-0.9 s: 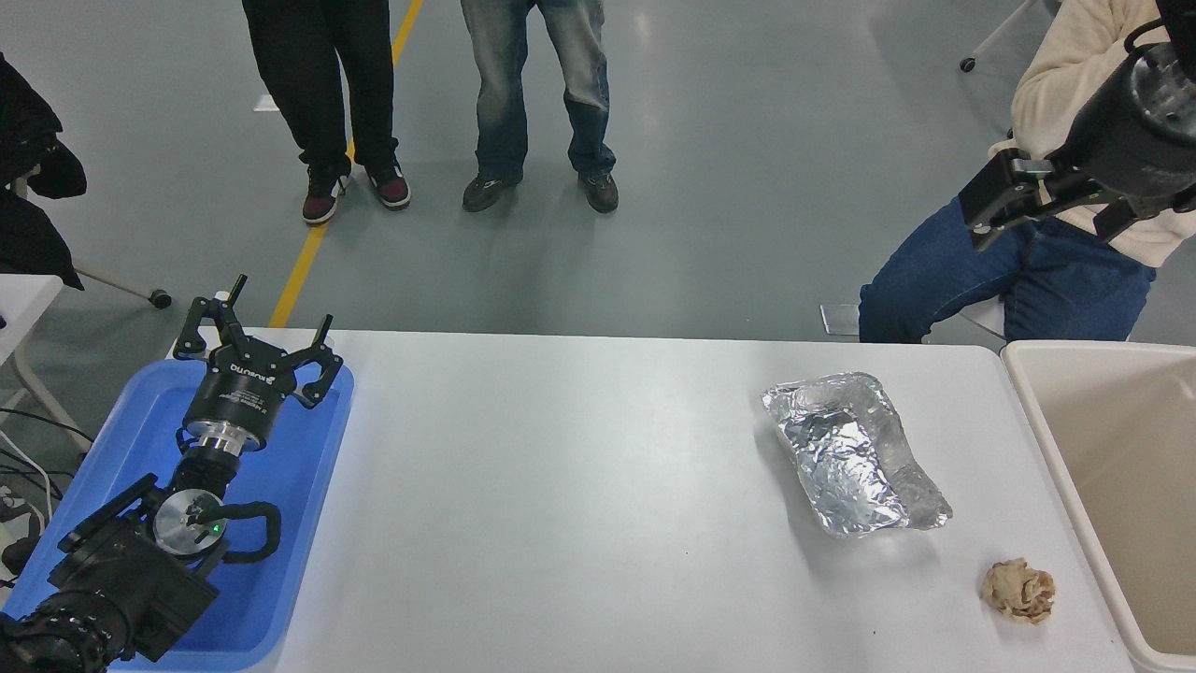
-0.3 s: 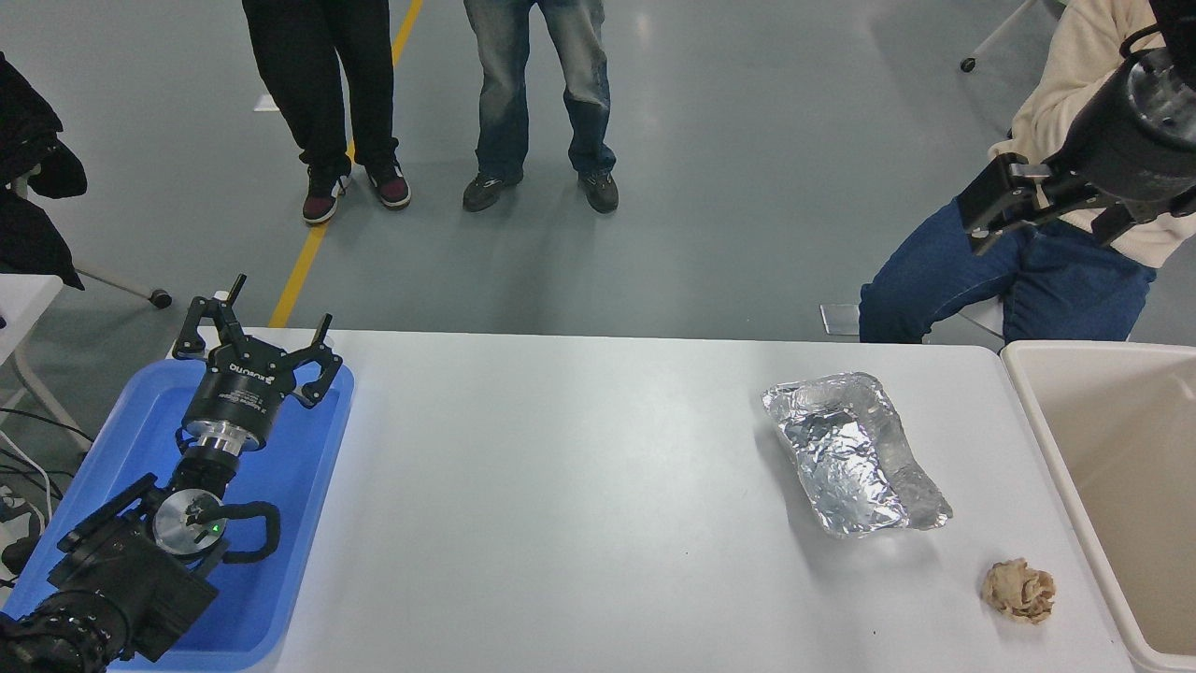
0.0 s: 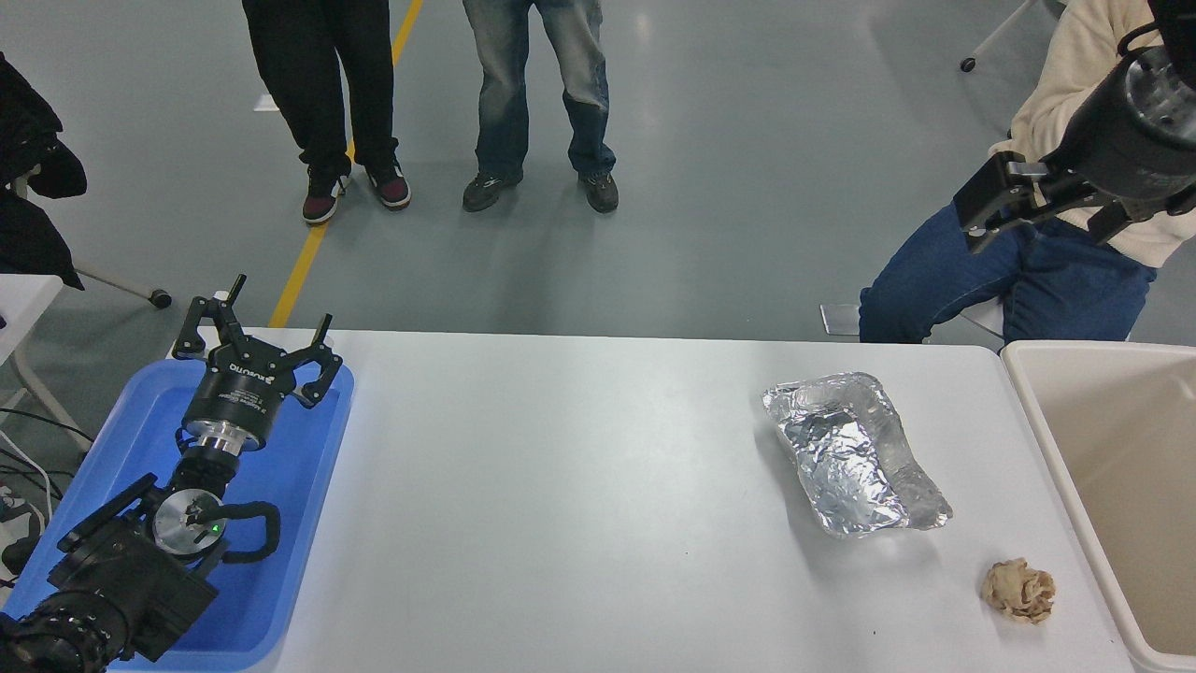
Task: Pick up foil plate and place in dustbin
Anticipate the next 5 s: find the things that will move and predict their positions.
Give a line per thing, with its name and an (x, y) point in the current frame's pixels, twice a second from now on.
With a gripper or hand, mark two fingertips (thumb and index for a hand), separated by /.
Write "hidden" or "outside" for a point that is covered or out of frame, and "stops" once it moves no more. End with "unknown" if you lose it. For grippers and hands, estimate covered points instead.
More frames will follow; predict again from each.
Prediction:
left hand: outside (1041, 254)/(1028, 262) (1000, 274)/(976, 285) (956, 293)/(916, 297) (957, 292)/(908, 284) (968, 289)/(920, 284) (975, 282)/(932, 282) (972, 283)/(932, 284) stops
right hand: outside (1050, 264)/(1045, 277) (1035, 297)/(1040, 311) (1020, 331)/(1035, 346) outside (1026, 312)/(1026, 338) (1032, 309)/(1030, 339) (1036, 309)/(1044, 338) (1033, 316)/(1042, 341) stops
robot's right gripper: (981, 239)/(1098, 231) (987, 242)/(1104, 235) (985, 254)/(1099, 253) (971, 367)/(1075, 373) (931, 433)/(1017, 436) (920, 448)/(1000, 448) (891, 459)/(966, 456) (866, 455)/(930, 453) (892, 460)/(892, 460) (891, 462)/(891, 462) (920, 466)/(920, 466)

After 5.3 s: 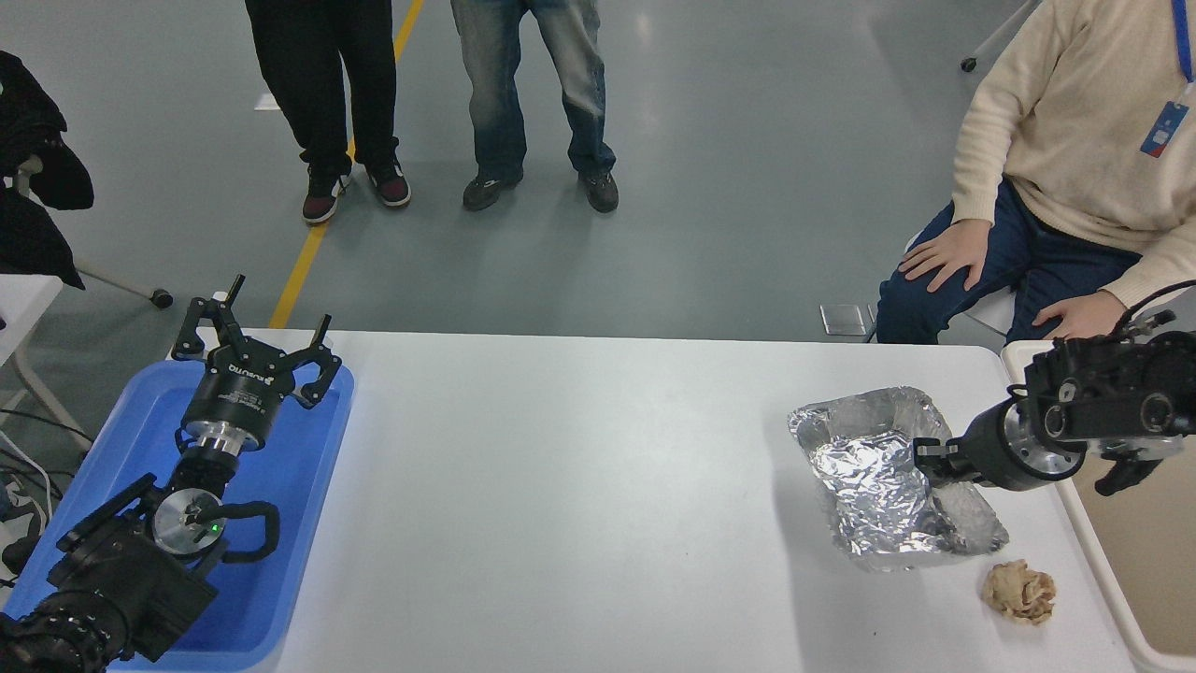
crumpled foil tray: (891, 477) (939, 429) (1036, 341) (1133, 341) (1184, 387) (1182, 437) (1181, 456) (1176, 451) hidden hidden hidden
robot's right gripper: (941, 478)/(941, 478) (997, 409)/(997, 409) (1087, 301)/(1087, 301) outside outside outside outside outside outside outside (1170, 450)/outside

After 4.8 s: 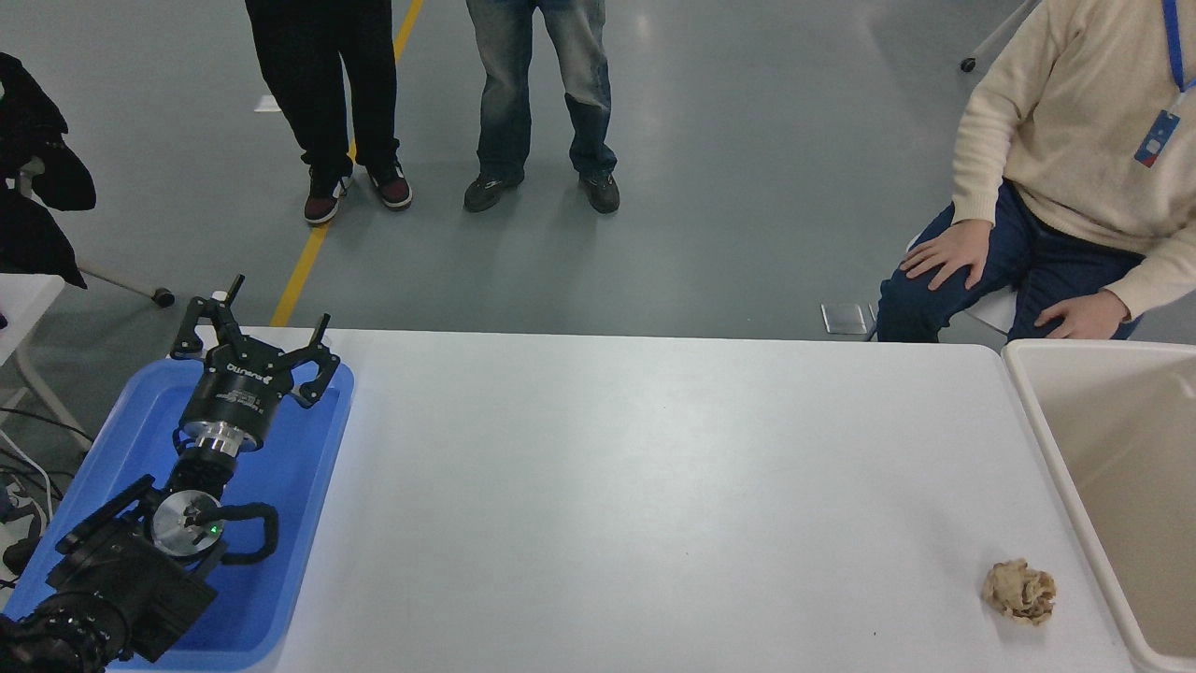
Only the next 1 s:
robot's right gripper: outside (1093, 465)/(1179, 512) (989, 460)/(1085, 483)

